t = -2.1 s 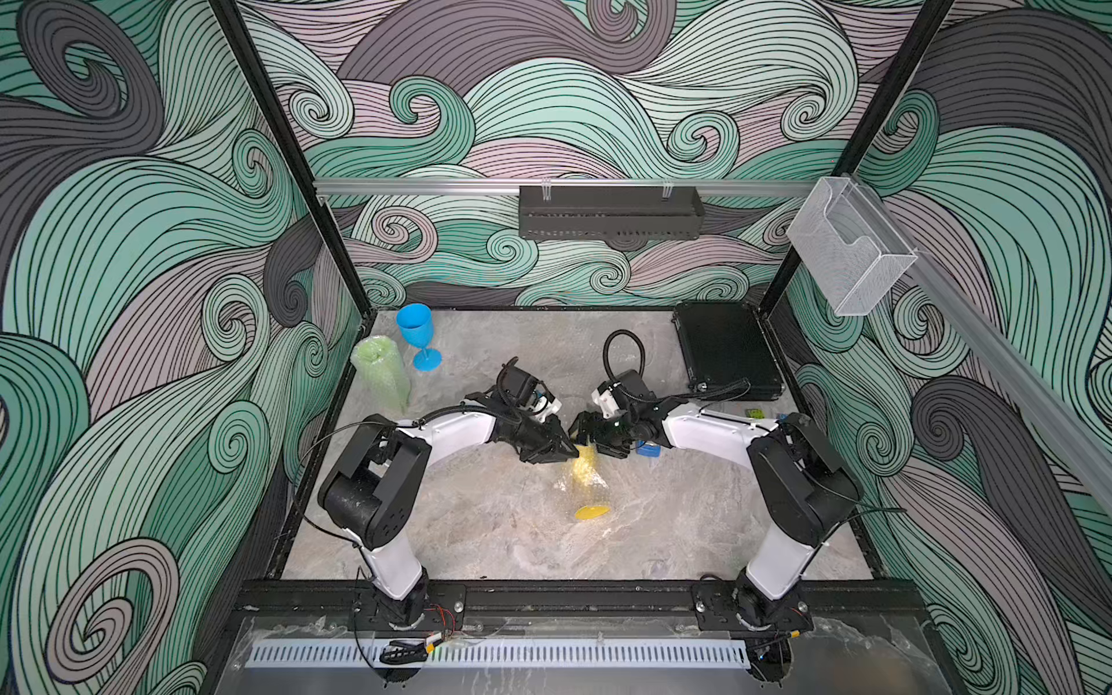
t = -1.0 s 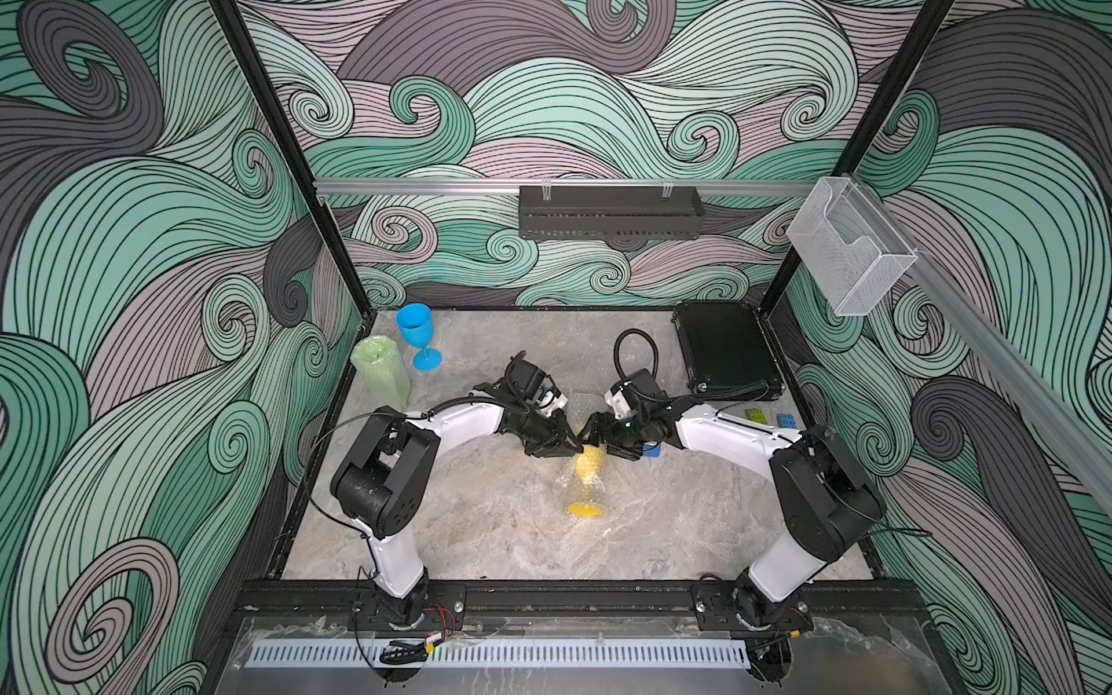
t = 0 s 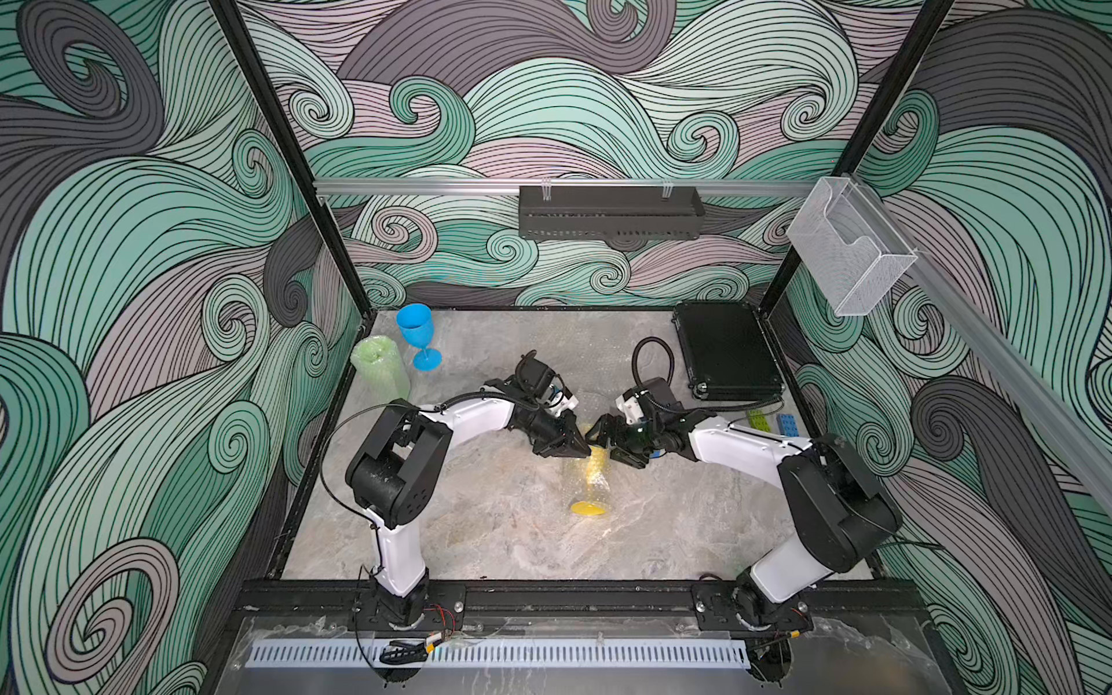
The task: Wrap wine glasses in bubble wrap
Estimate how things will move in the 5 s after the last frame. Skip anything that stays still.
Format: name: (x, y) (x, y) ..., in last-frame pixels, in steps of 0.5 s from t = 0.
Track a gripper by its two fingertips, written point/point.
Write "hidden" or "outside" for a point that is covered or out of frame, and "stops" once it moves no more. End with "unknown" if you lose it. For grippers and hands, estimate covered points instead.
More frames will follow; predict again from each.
robot's left gripper: (585, 454)/(589, 452) (586, 453)/(590, 451) (587, 452)/(591, 450) (585, 453)/(595, 448) (562, 437)/(585, 431) (568, 434)/(592, 425) (570, 440)/(592, 433) stops
robot's right gripper: (583, 441)/(608, 455) (585, 435)/(609, 451) (585, 435)/(611, 448) (589, 440)/(609, 449) (589, 440)/(608, 449) (590, 440)/(608, 449) (591, 443)/(613, 454) (603, 475)/(620, 483) (582, 479)/(599, 487) (567, 487)/(586, 494) (565, 487)/(581, 493)

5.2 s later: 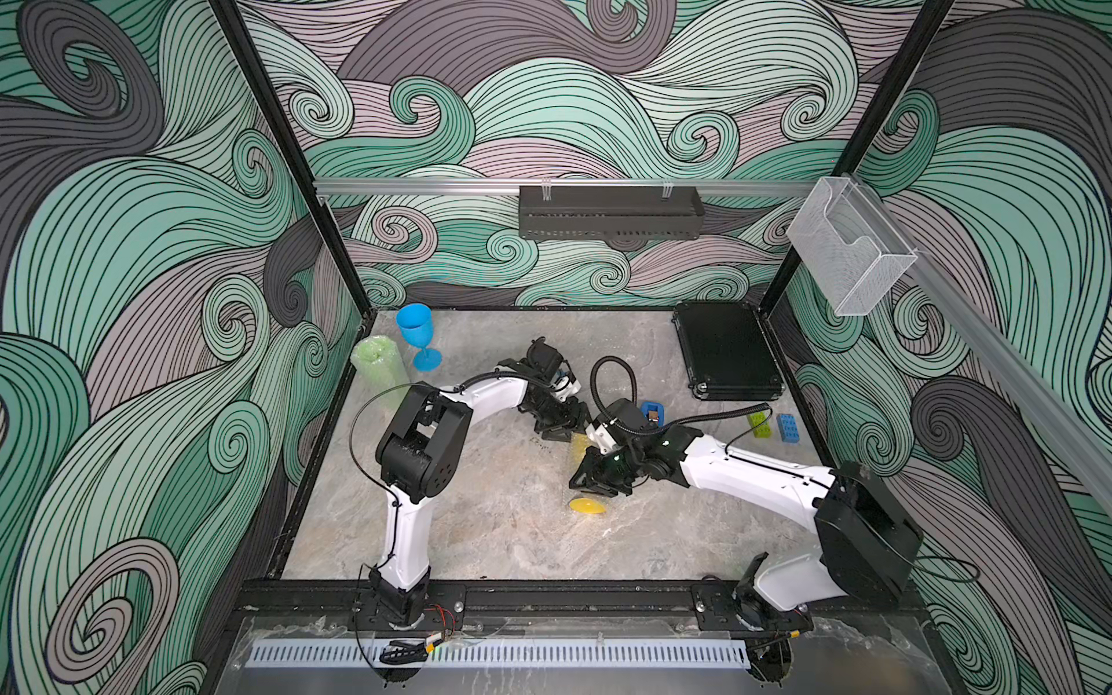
robot's right gripper: (570, 486)/(578, 489) (587, 490)/(587, 491) (596, 496)/(602, 498) (640, 449)/(654, 457) (650, 429)/(661, 436) (647, 424)/(655, 430) (647, 431)/(654, 437) (647, 431)/(652, 436) (650, 434)/(650, 435) (648, 432)/(648, 432) (648, 423)/(648, 424)

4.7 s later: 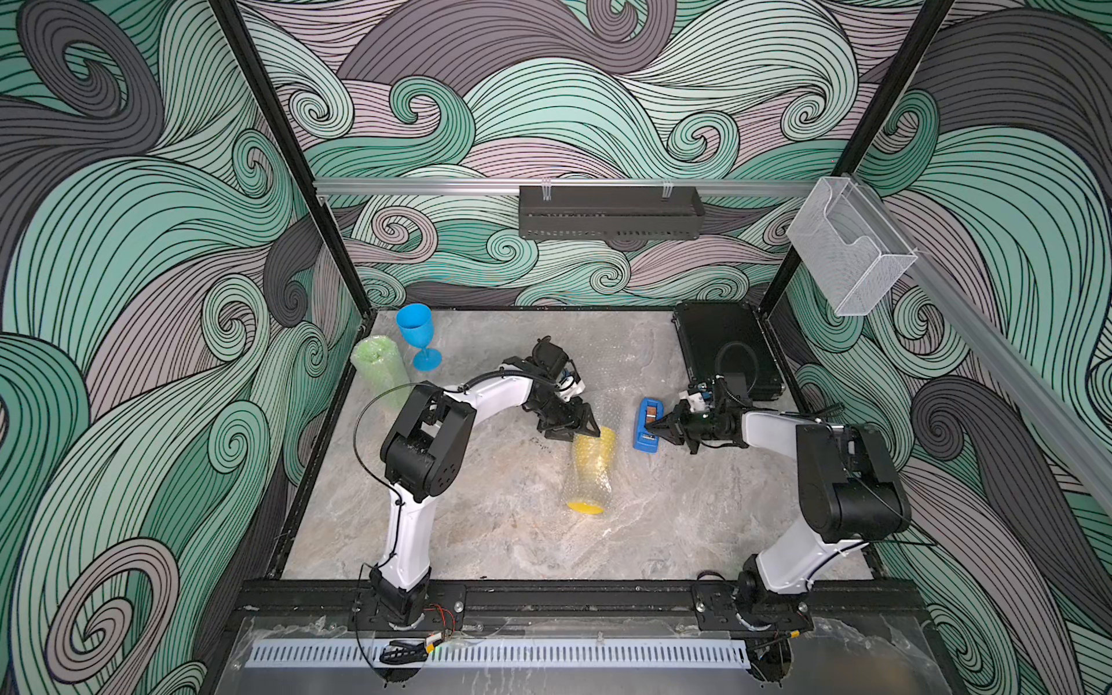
robot's right gripper: (648, 427)/(648, 427) (648, 425)/(648, 425) (647, 411)/(647, 411) (646, 404)/(646, 404) (647, 402)/(647, 402) (647, 402)/(647, 403) (648, 402)/(648, 403) (648, 403)/(648, 404) (643, 437)/(643, 438) (638, 443)/(638, 443) (635, 457)/(636, 457)

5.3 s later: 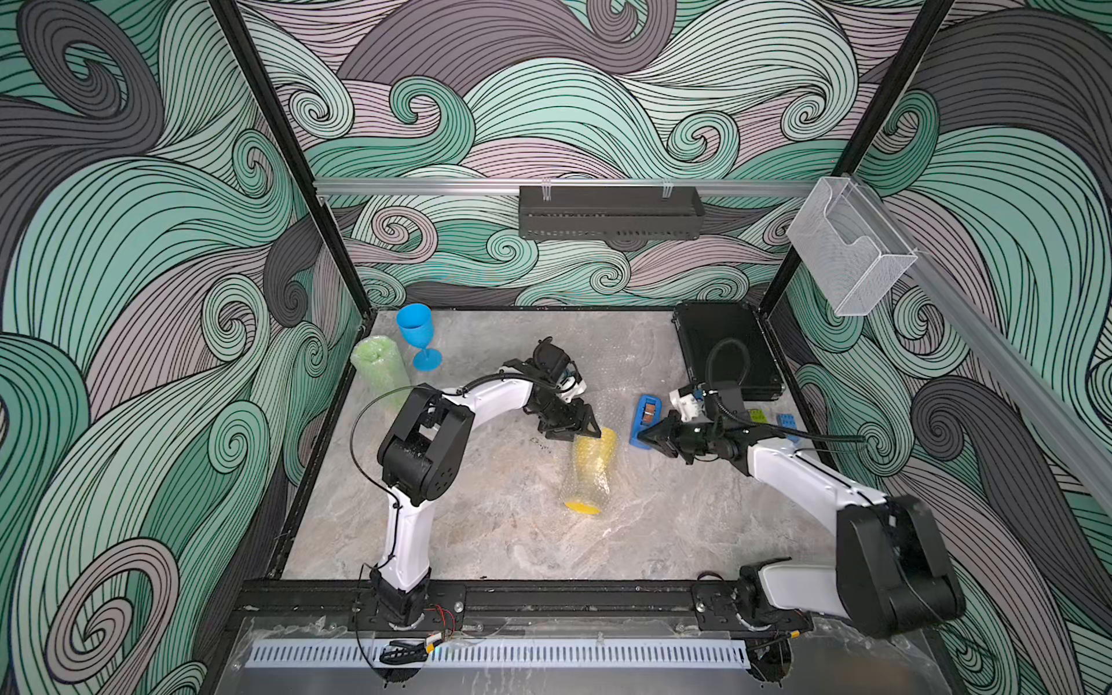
robot's right gripper: (638, 438)/(639, 438) (617, 447)/(617, 447) (600, 449)/(600, 449) (600, 456)/(601, 456) (600, 458)/(600, 458) (599, 446)/(599, 446) (597, 451)/(597, 451) (598, 453)/(600, 452) (597, 454)/(605, 450) stops

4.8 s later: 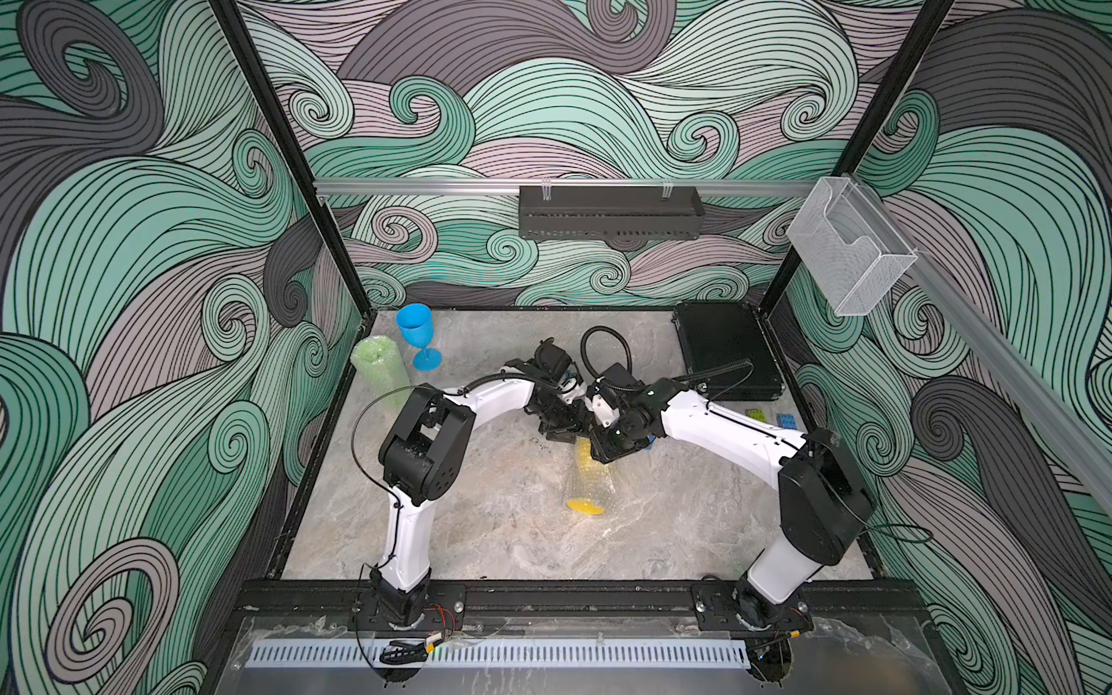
robot's right gripper: (592, 457)/(609, 451) (596, 454)/(615, 445) (606, 447)/(607, 447) (597, 451)/(598, 451) (601, 455)/(601, 455) (602, 459)/(603, 459) (602, 465)/(602, 465) (616, 448)/(629, 448) (610, 427)/(624, 431) (595, 423)/(605, 428) (597, 427)/(603, 432)

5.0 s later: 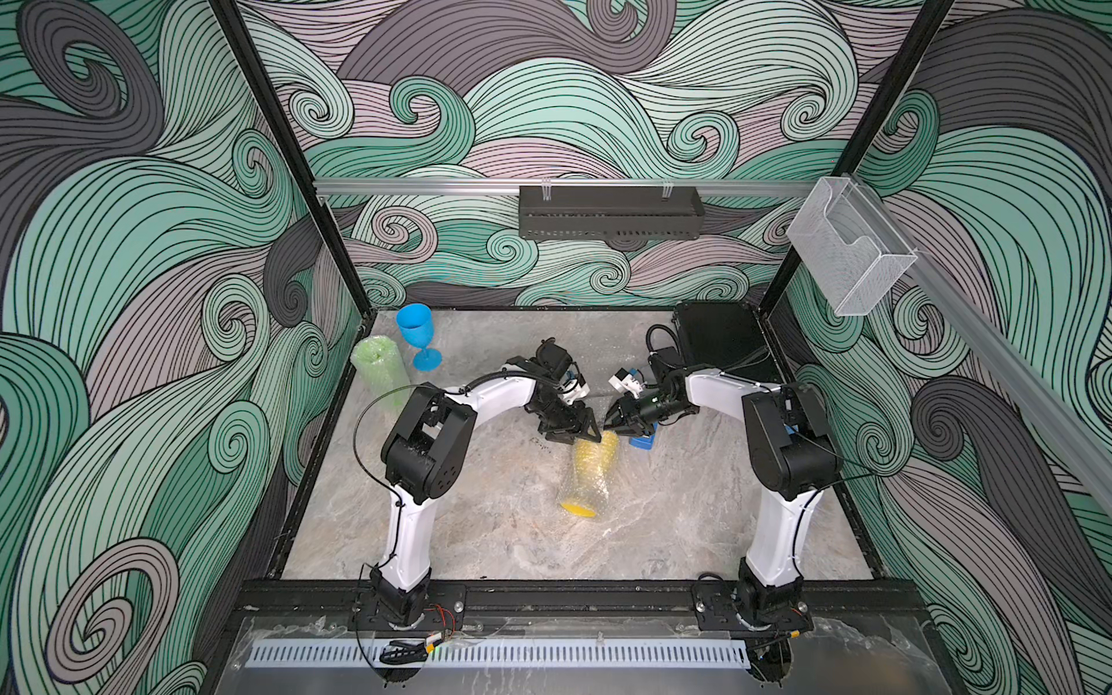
yellow wine glass: (589, 473) (586, 483) (579, 497) (575, 495) (581, 462) (595, 439) (594, 446) (579, 451) stops
clear bubble wrap sheet: (591, 474) (587, 487) (580, 499) (575, 496) (580, 461) (593, 437) (593, 444) (579, 449) stops
robot's left gripper: (577, 443)/(598, 441) (577, 449)/(599, 448) (568, 461)/(601, 461) (534, 454)/(563, 479) (483, 427)/(517, 452) (452, 413)/(490, 411) (473, 413)/(500, 398) (530, 430)/(550, 412) (546, 434)/(564, 420) (541, 441)/(560, 433) (547, 440)/(567, 435)
robot's right gripper: (597, 427)/(603, 432) (600, 440)/(606, 446) (600, 456)/(605, 461) (596, 463)/(598, 465) (600, 448)/(600, 449) (601, 416)/(602, 416) (590, 440)/(590, 439) (567, 451)/(568, 451) (561, 451)/(561, 451) (558, 454)/(560, 451) (578, 446)/(585, 438)

